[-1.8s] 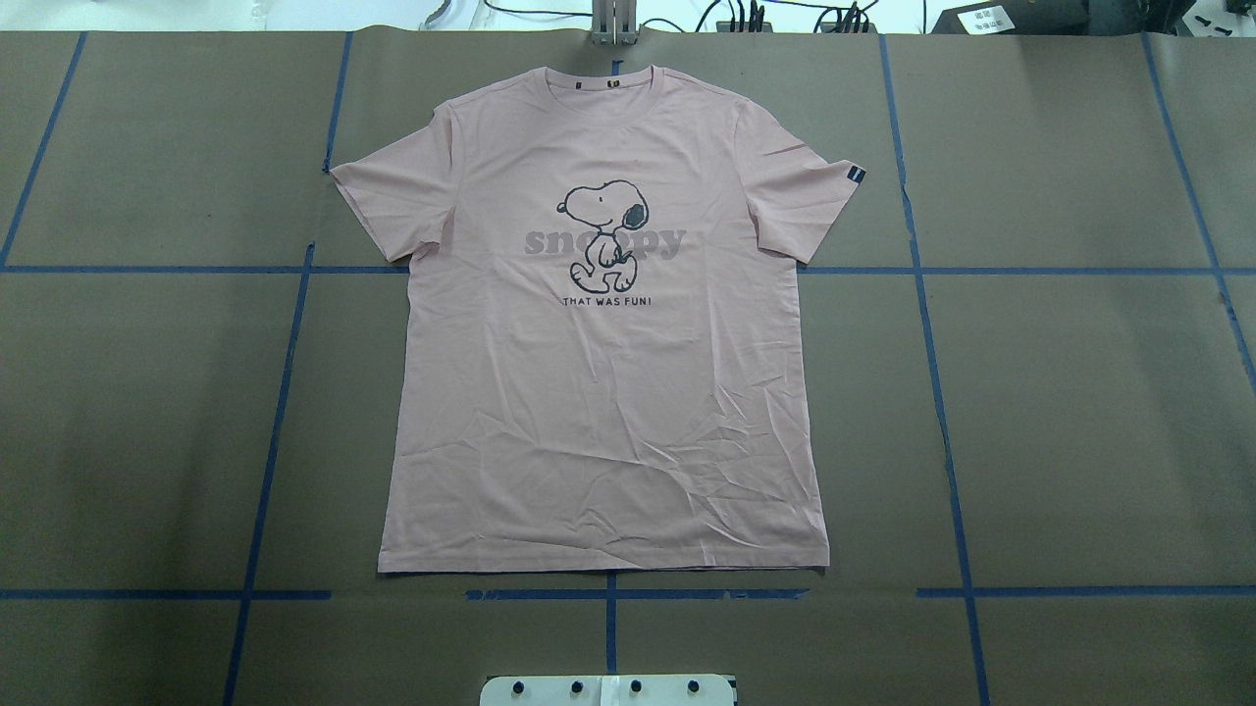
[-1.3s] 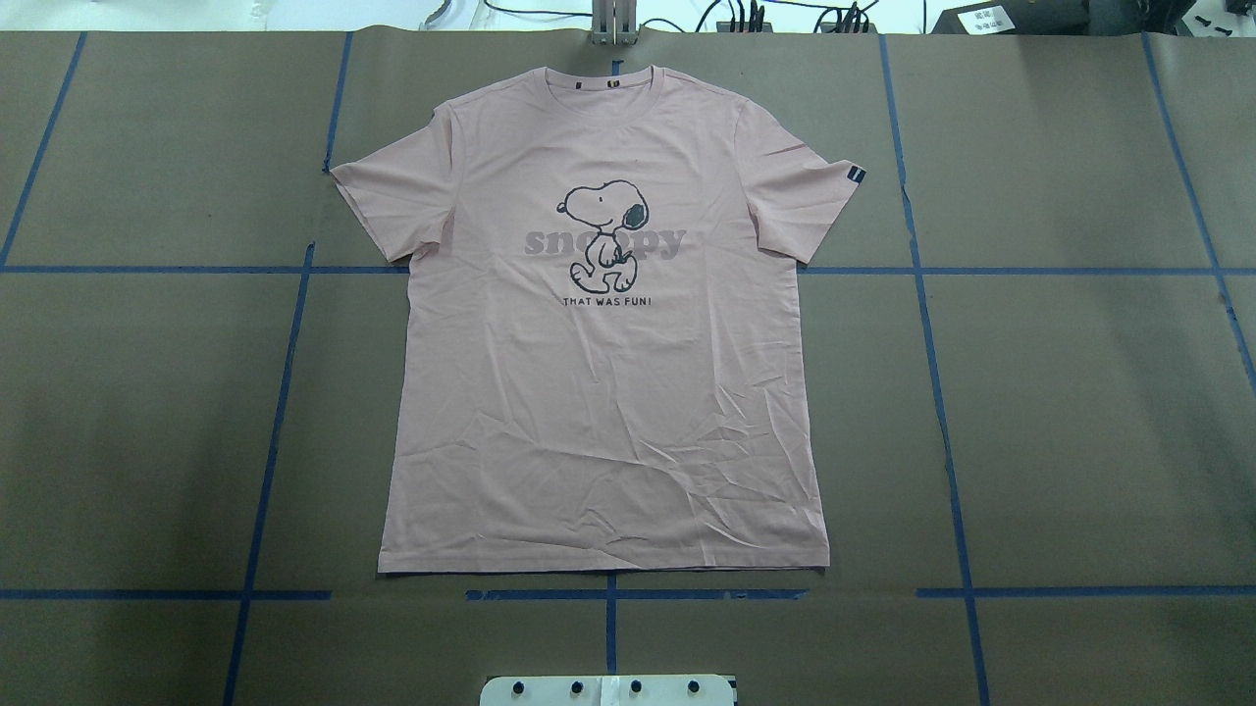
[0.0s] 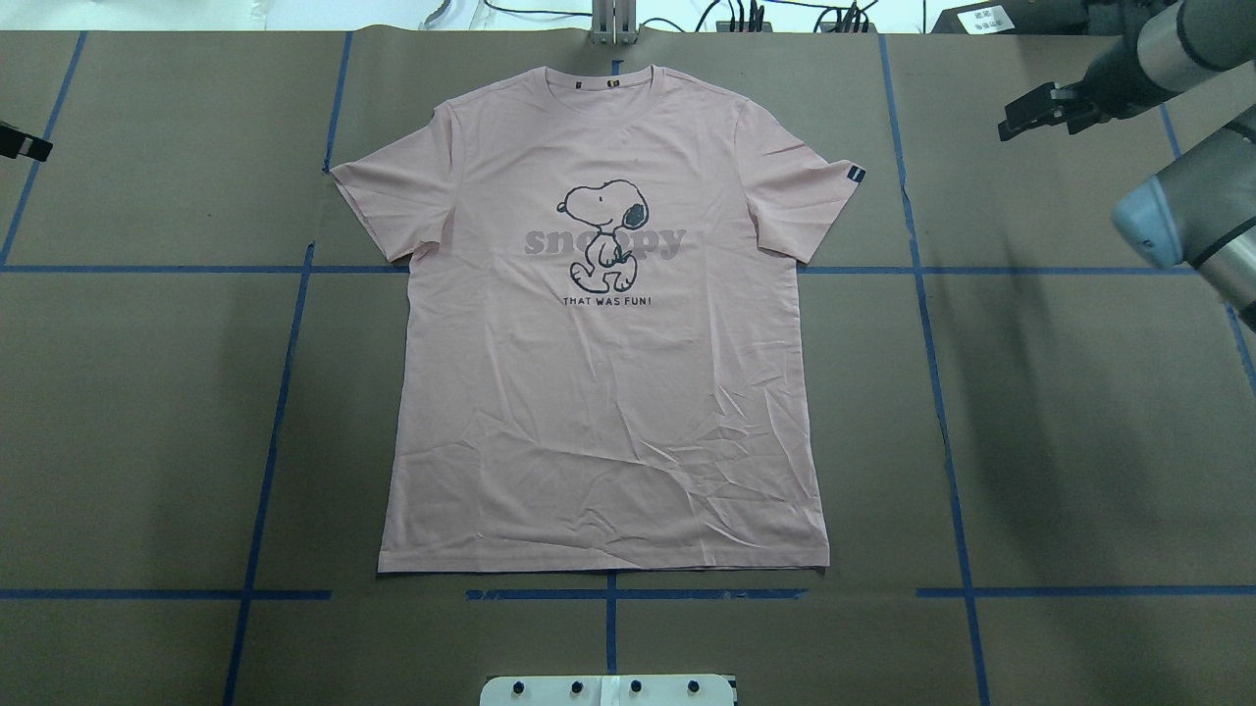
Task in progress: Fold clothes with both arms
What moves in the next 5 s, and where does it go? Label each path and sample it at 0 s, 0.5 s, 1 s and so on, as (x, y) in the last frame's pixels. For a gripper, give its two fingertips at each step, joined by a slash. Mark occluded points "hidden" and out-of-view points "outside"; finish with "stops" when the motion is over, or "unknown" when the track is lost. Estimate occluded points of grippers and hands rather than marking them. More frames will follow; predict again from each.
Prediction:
robot's left gripper: outside/(48, 152) (34, 106)/(94, 140) (39, 99)/(101, 130) (34, 102)/(96, 133) (31, 103)/(94, 135) (30, 103)/(93, 134) (26, 99)/(88, 131) (7, 92)/(72, 123) (3, 90)/(68, 121) (9, 85)/(76, 112) (121, 101)/(192, 107)
robot's right gripper: (998, 132)/(1061, 125) (864, 149)/(924, 139) (828, 180)/(884, 166) (827, 180)/(877, 168) (830, 177)/(865, 168) (831, 167)/(840, 164) (801, 146)/(802, 146) (712, 148)/(714, 147) (673, 129)/(675, 128) (641, 144)/(689, 137) (677, 156)/(747, 163)

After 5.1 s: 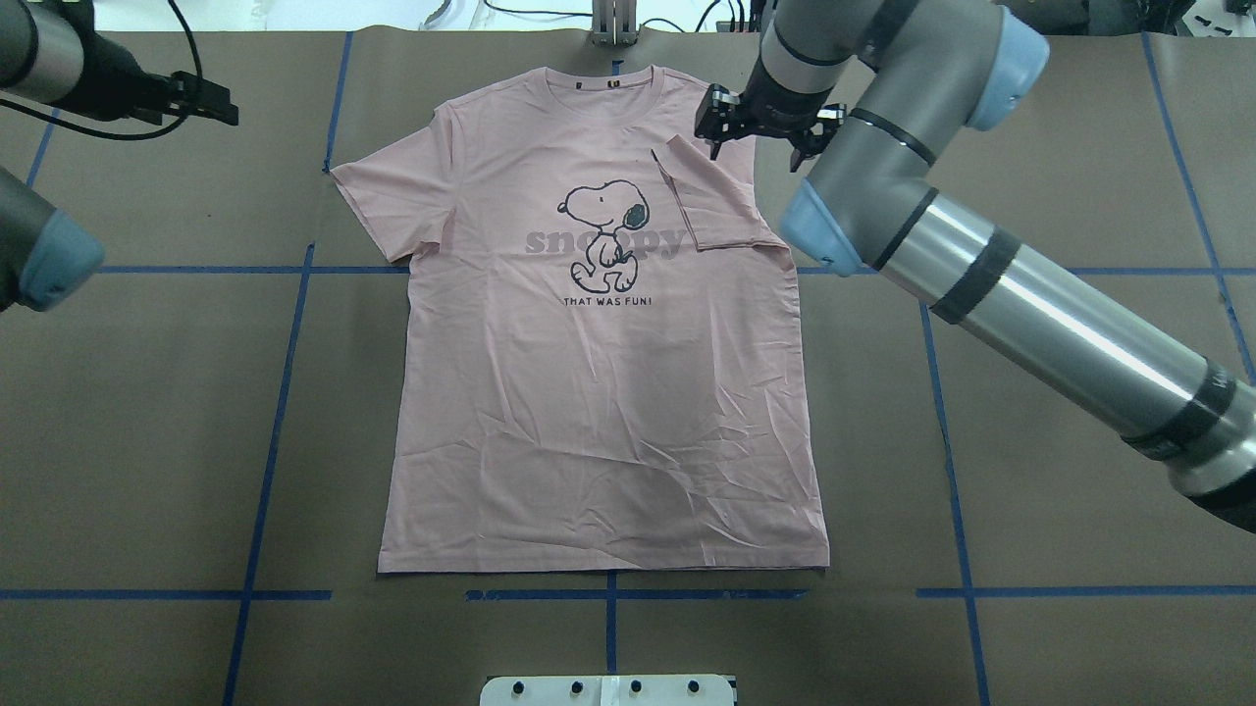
robot's left gripper: (168, 117)/(238, 119) (274, 151)/(340, 148) (306, 169)/(369, 168) (315, 167)/(376, 166) (319, 169)/(371, 169) (336, 172)/(353, 172) (361, 158)/(362, 158) (424, 146)/(425, 146) (525, 150)/(526, 150) (530, 153)/(539, 150) (499, 171)/(553, 155)
robot's right gripper: (717, 155)/(790, 166) (827, 151)/(903, 150) (878, 154)/(954, 148) (882, 158)/(958, 153) (883, 158)/(959, 153) (883, 158)/(959, 153) (883, 159)/(959, 154) (884, 158)/(960, 153) (885, 157)/(961, 152) (884, 156)/(960, 151) (910, 179)/(987, 174)

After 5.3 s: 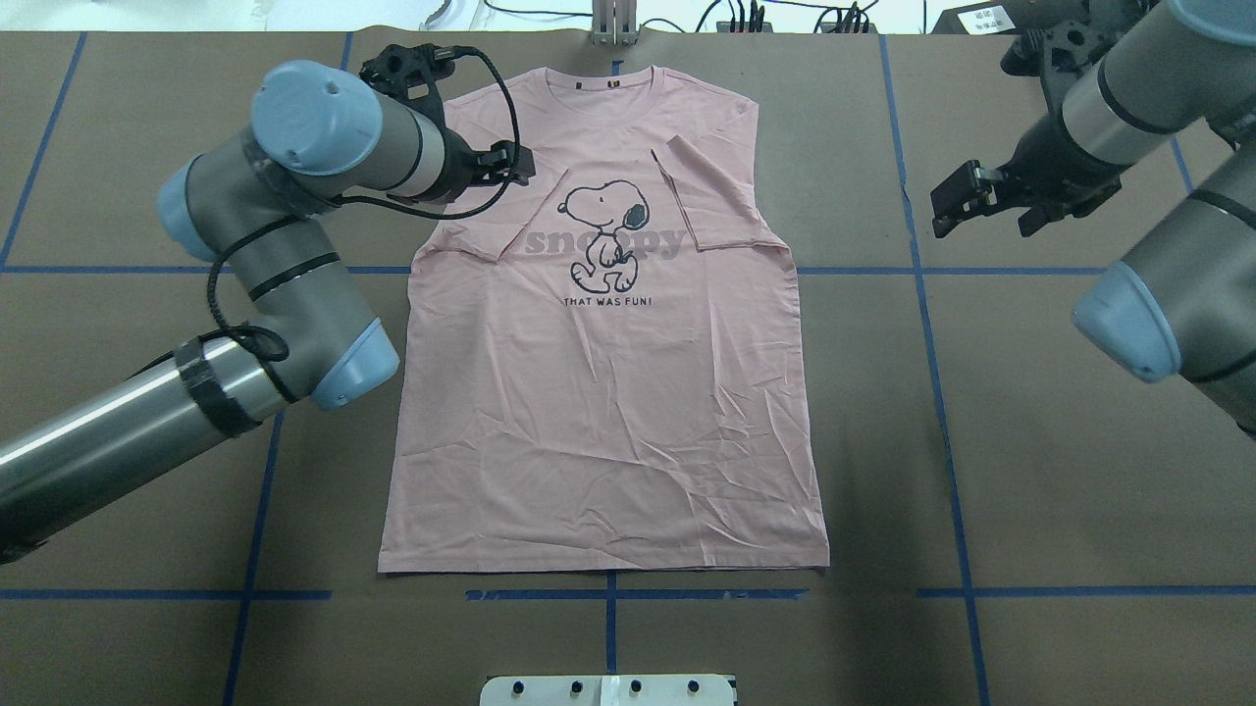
robot's left gripper: (451, 194)/(519, 179) (346, 239)/(422, 231) (330, 250)/(407, 247) (335, 254)/(411, 251) (336, 258)/(412, 255) (337, 257)/(413, 255) (340, 255)/(416, 253) (341, 255)/(417, 253) (340, 257)/(415, 255) (323, 318)/(402, 306) (359, 493)/(437, 468)
robot's right gripper: (937, 233)/(1016, 232) (896, 375)/(977, 382) (827, 493)/(906, 497) (798, 539)/(875, 538) (764, 536)/(838, 535) (774, 533)/(848, 532) (786, 534)/(847, 534) (812, 534)/(817, 534) (810, 533)/(811, 533) (804, 528)/(805, 528) (798, 517)/(799, 517)

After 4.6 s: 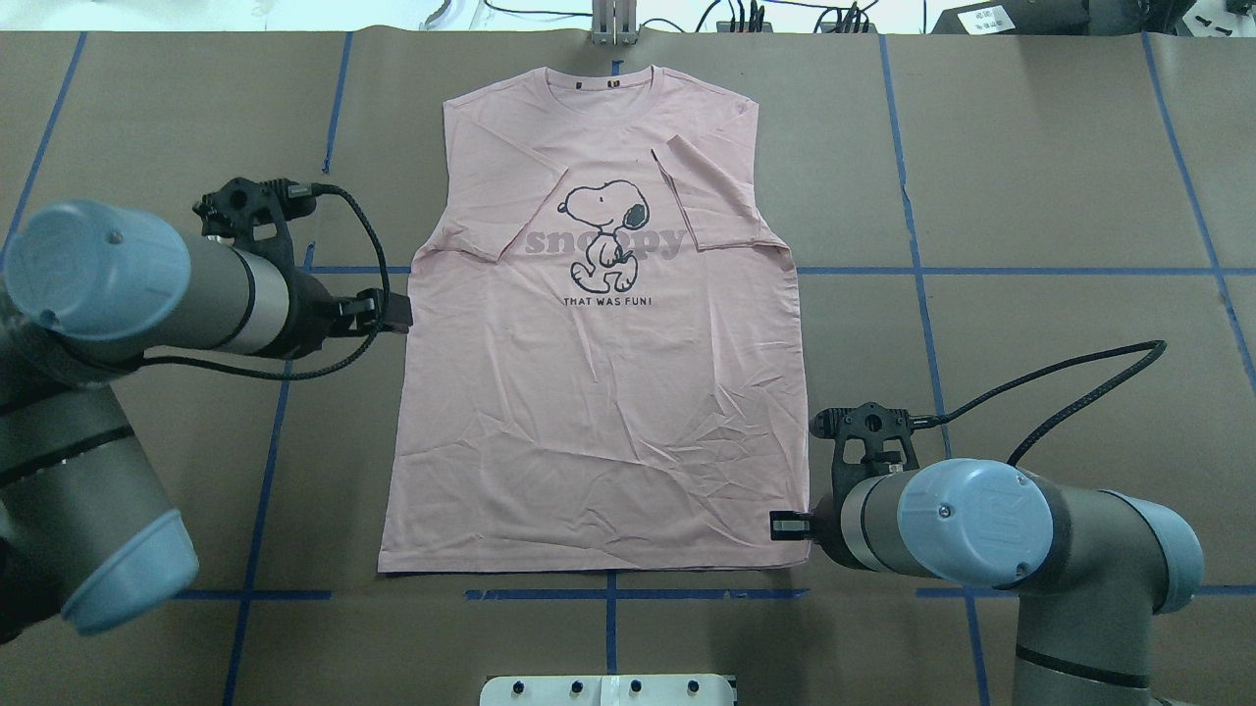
pink Snoopy T-shirt: (603, 333) (603, 333) (603, 333) (603, 333) (603, 333) (603, 333) (603, 335) (618, 379) (621, 448) (617, 437) (611, 383)
robot's left gripper: (327, 346)/(406, 331) (363, 515)/(440, 488) (360, 560)/(435, 531) (358, 561)/(430, 533) (370, 557)/(421, 538) (399, 550)/(405, 547) (408, 548)/(410, 547) (414, 556)/(416, 556) (378, 659)/(381, 659) (387, 598)/(390, 597) (373, 405)/(376, 405)
robot's right gripper: (803, 526)/(804, 526) (797, 516)/(798, 516) (795, 512)/(795, 512) (794, 511)/(794, 511) (794, 511)/(795, 511) (794, 510)/(795, 510) (801, 508)/(802, 508) (851, 546)/(852, 547) (878, 645)/(879, 645) (842, 526)/(843, 526) (860, 356)/(861, 356)

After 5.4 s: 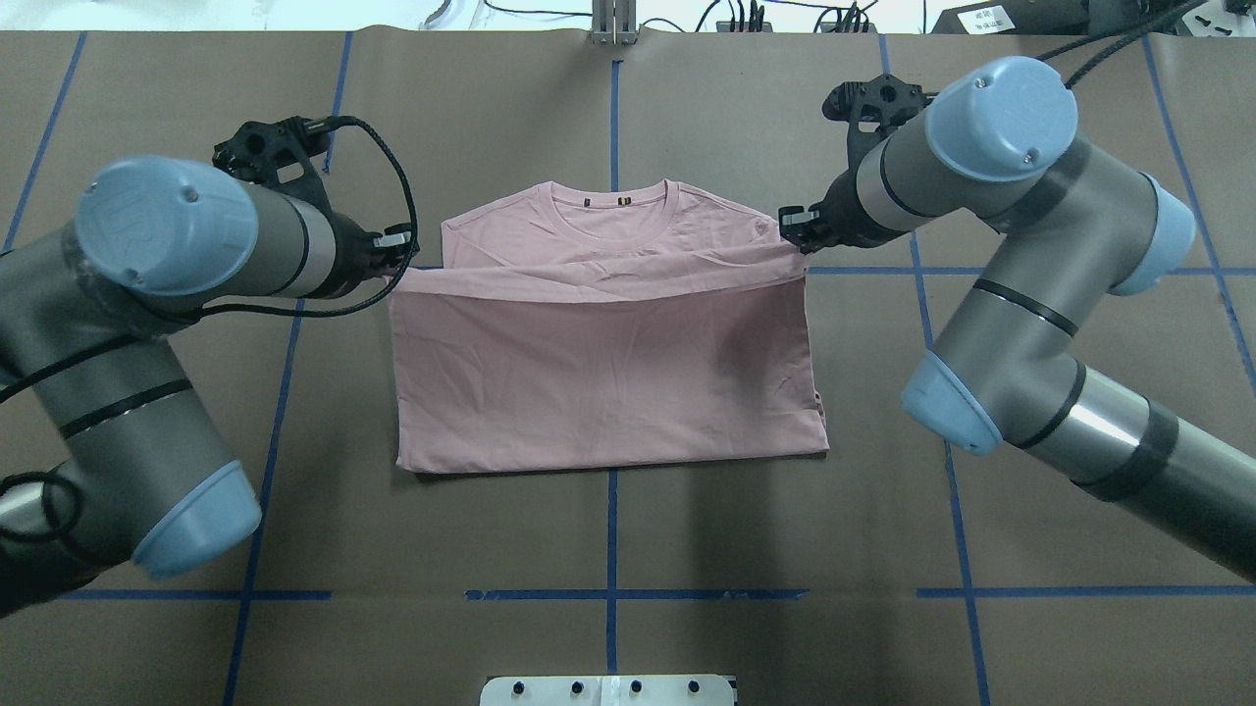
robot's left gripper: (388, 265)/(390, 265) (391, 216)/(392, 216) (401, 213)/(402, 213) (417, 204)/(419, 203) (391, 210)/(443, 191) (396, 199)/(462, 174) (404, 193)/(473, 166) stops
robot's right gripper: (805, 246)/(806, 246) (787, 203)/(787, 203) (772, 186)/(772, 186) (767, 182)/(770, 182) (753, 192)/(798, 194) (763, 281)/(830, 295) (760, 354)/(827, 369) (757, 384)/(825, 397) (763, 396)/(826, 407) (768, 399)/(820, 409) (769, 402)/(813, 410)

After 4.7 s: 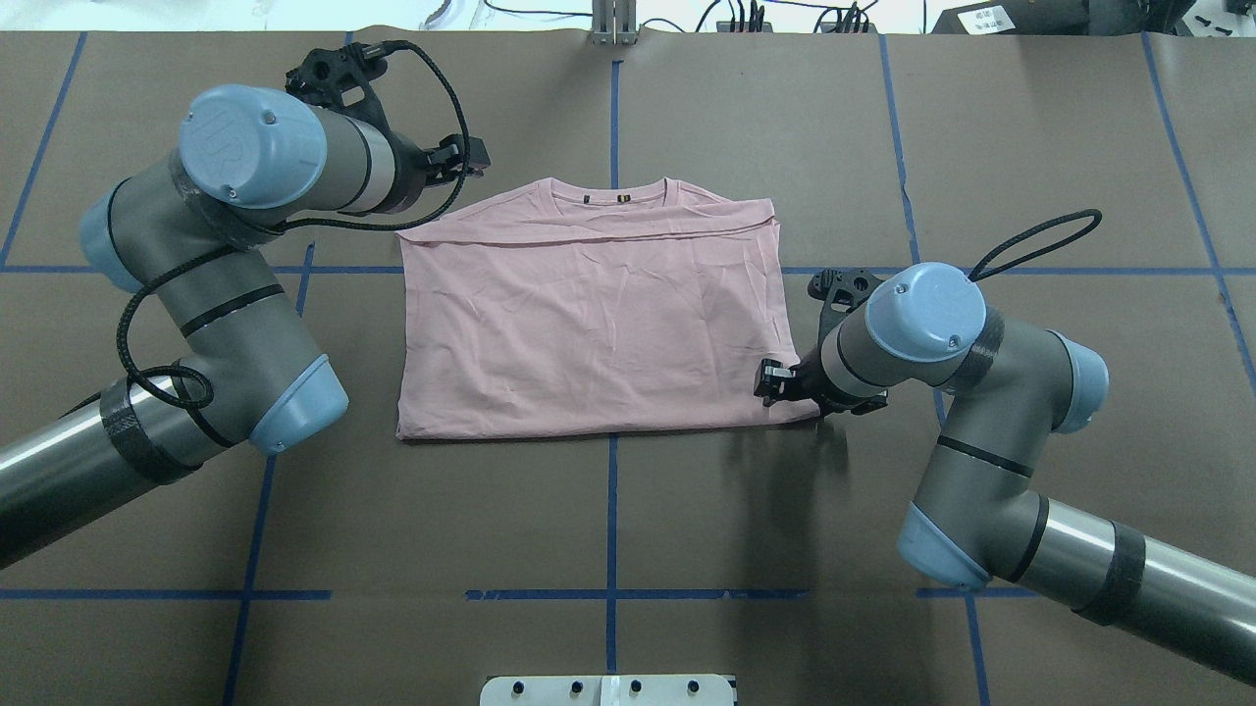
pink Snoopy T-shirt: (605, 318) (603, 318) (603, 318) (634, 355) (693, 436) (716, 478) stops
robot's left gripper: (407, 195)/(476, 168) (407, 195)/(476, 169) (408, 195)/(477, 169) (411, 194)/(480, 167) (418, 200)/(487, 172) (437, 249)/(508, 221) (455, 385)/(528, 349) (459, 486)/(527, 448) (464, 520)/(531, 482) (471, 522)/(528, 488) (500, 504)/(503, 502)
robot's right gripper: (768, 399)/(818, 408) (768, 403)/(809, 410) (783, 408)/(788, 409) (822, 459)/(825, 459) (867, 613)/(870, 613) (867, 645)/(904, 652) (814, 504)/(900, 533) (800, 417)/(883, 448) (799, 405)/(882, 437) stops

